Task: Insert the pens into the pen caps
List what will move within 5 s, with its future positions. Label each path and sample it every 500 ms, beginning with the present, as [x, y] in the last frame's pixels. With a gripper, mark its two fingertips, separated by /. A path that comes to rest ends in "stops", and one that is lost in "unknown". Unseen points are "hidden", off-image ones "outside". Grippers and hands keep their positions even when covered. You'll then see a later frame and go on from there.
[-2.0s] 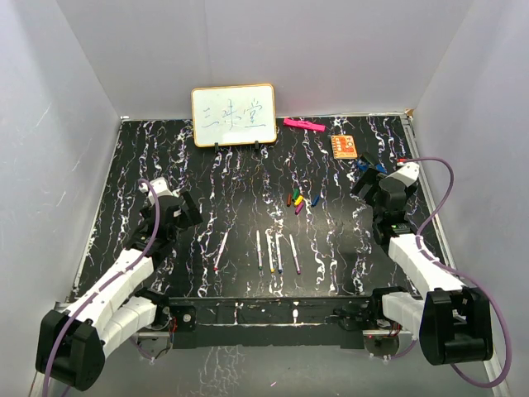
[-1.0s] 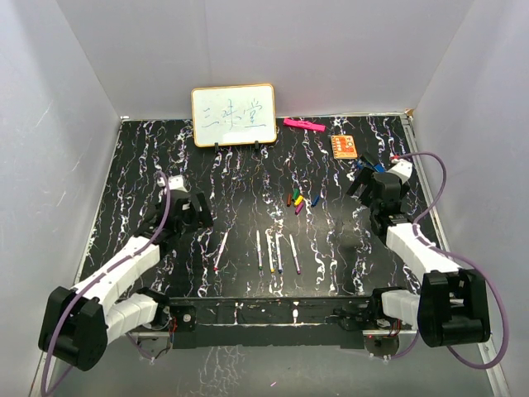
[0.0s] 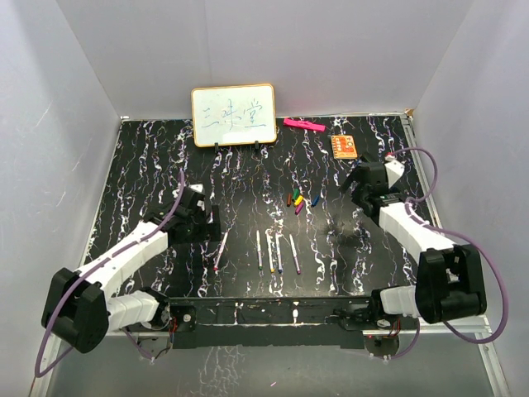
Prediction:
robot's left gripper: [191, 239]/[220, 237] [201, 242]/[218, 242] [209, 249]/[220, 250] [211, 250]/[224, 251] [212, 250]/[225, 252] [213, 253]/[224, 255] [214, 252]/[224, 255] [217, 252]/[224, 254] [218, 254]/[224, 255] [220, 255]/[224, 256] [223, 255]/[226, 256]
robot's right gripper: [346, 187]/[370, 204] [330, 196]/[357, 208] [331, 197]/[358, 209] [330, 198]/[358, 210] [328, 198]/[356, 210] [328, 196]/[357, 208] [327, 193]/[355, 204] stops

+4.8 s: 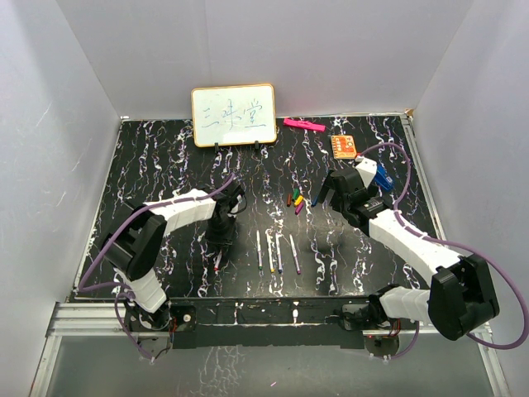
white pen with red end: [222, 251] [234, 247] [232, 244] [223, 243] [222, 242] [222, 241] [222, 242] stops
robot's left gripper: [221, 255]/[224, 256] [235, 252]/[237, 252] [233, 244]/[236, 244] [223, 240]/[226, 240] [222, 240]/[225, 241] [222, 240]/[224, 241] [222, 243]/[224, 243] stops
robot's right gripper: [324, 194]/[353, 204] [322, 198]/[351, 208] [319, 201]/[343, 207] [300, 199]/[312, 200] [287, 192]/[294, 192] [281, 191]/[291, 191] [282, 190]/[293, 189] [283, 191]/[293, 190] [284, 194]/[294, 194] [286, 199]/[295, 199] [284, 198]/[291, 198]

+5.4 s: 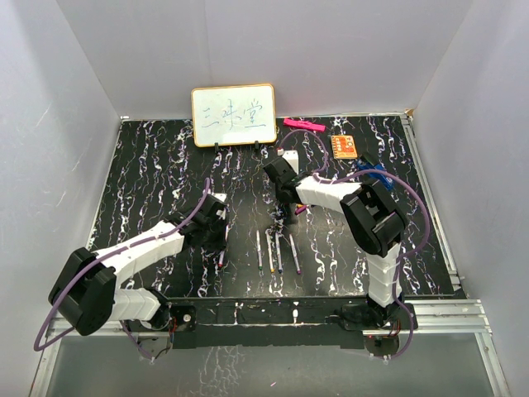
white pen with red end: [224, 246] [229, 241] [246, 225] [260, 216] [265, 215] stops
robot's left gripper: [223, 246]/[225, 247] [228, 243]/[230, 243] [248, 224]/[250, 225] [262, 215]/[263, 216] [268, 218]/[269, 219] [269, 219]/[270, 219] [268, 216]/[269, 217] stops
robot's right gripper: [286, 198]/[288, 198] [283, 198]/[285, 198] [273, 180]/[275, 180] [271, 175]/[273, 174] [267, 174]/[269, 173] [266, 175]/[267, 174] stops

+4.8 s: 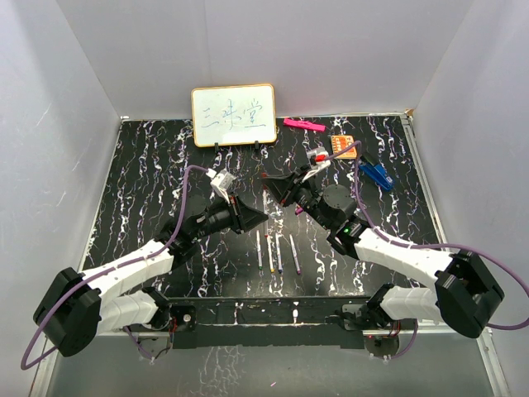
white pen with red end: [265, 213] [264, 213] [260, 211] [257, 210] [253, 212] [247, 213] [242, 211] [234, 205] [224, 198] stops
red pen cap: [263, 179] [262, 179] [259, 184] [254, 186] [250, 189] [243, 193] [240, 191] [229, 186] [221, 179] hidden hidden
robot's left gripper: [267, 215]/[268, 216] [264, 214]/[265, 214] [260, 209]/[262, 210] [257, 208]/[258, 208] [252, 209]/[254, 210] [247, 210]/[249, 210] [242, 208]/[243, 209] [234, 204]/[236, 204] [225, 199]/[227, 199] [217, 189]/[219, 189] [215, 198]/[220, 197]
robot's right gripper: [263, 177]/[265, 176] [262, 177]/[264, 176] [258, 183]/[260, 182] [253, 185]/[255, 185] [249, 191]/[252, 190] [243, 196]/[246, 195] [239, 194]/[242, 193] [231, 192]/[258, 184] [291, 157]/[321, 162] [291, 182]/[320, 186] [294, 186]/[323, 190]

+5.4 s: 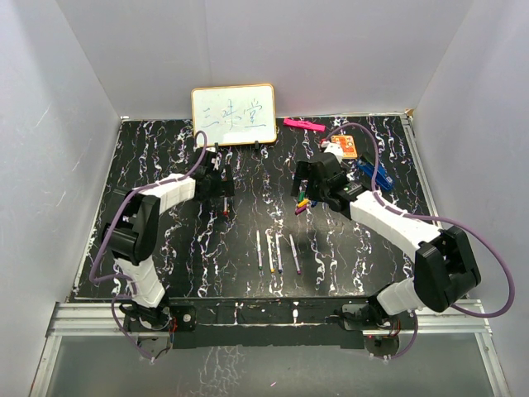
white pen with green end: [259, 250] [259, 250] [259, 250] [259, 250] [259, 250] [252, 249] [242, 248] [235, 246] stops
robot's left gripper: [207, 197]/[232, 193] [219, 197]/[247, 200] [235, 236]/[254, 242] [243, 240]/[261, 244] [245, 247]/[261, 250] [244, 251]/[252, 252] [237, 249]/[244, 250] [232, 248]/[238, 249] stops
robot's right gripper: [294, 187]/[323, 191] [297, 188]/[326, 193] [306, 191]/[334, 198] [307, 197]/[336, 205] [307, 197]/[335, 204] [305, 197]/[334, 204] [304, 198]/[332, 205] [303, 198]/[332, 206] [303, 198]/[331, 206] [311, 207]/[328, 211] [303, 188]/[314, 190]

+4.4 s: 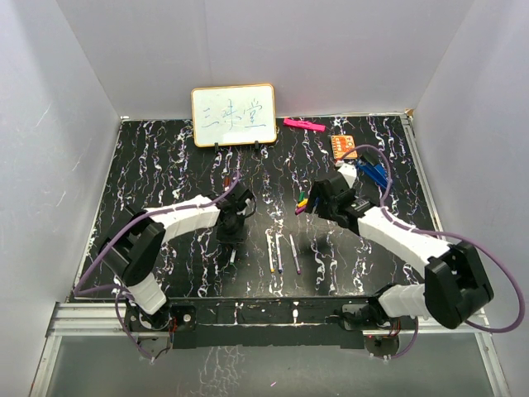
white pen with green end: [236, 245] [234, 244] [231, 244] [228, 243] [227, 244] [227, 244] [228, 243] [238, 231] [254, 220] [278, 220] [281, 217]
green pen cap: [302, 196] [302, 196] [302, 196] hidden hidden hidden hidden hidden [287, 170] stops
robot's left gripper: [232, 249]/[235, 249] [233, 247]/[235, 247] [229, 248]/[231, 248] [227, 244]/[229, 244] [226, 245]/[228, 245] [226, 245]/[228, 245] [226, 245]/[229, 245] [235, 233]/[238, 234] [256, 221]/[258, 222] [278, 223]/[280, 223] [280, 219]/[282, 219]
robot's right gripper: [310, 206]/[330, 211] [305, 190]/[316, 193] [297, 190]/[307, 192] [297, 193]/[307, 194] [297, 196]/[307, 197] [301, 195]/[304, 195] [300, 195]/[303, 195] [292, 177]/[295, 177] [286, 170]/[289, 170] [286, 167]/[289, 167] [288, 165]/[291, 164]

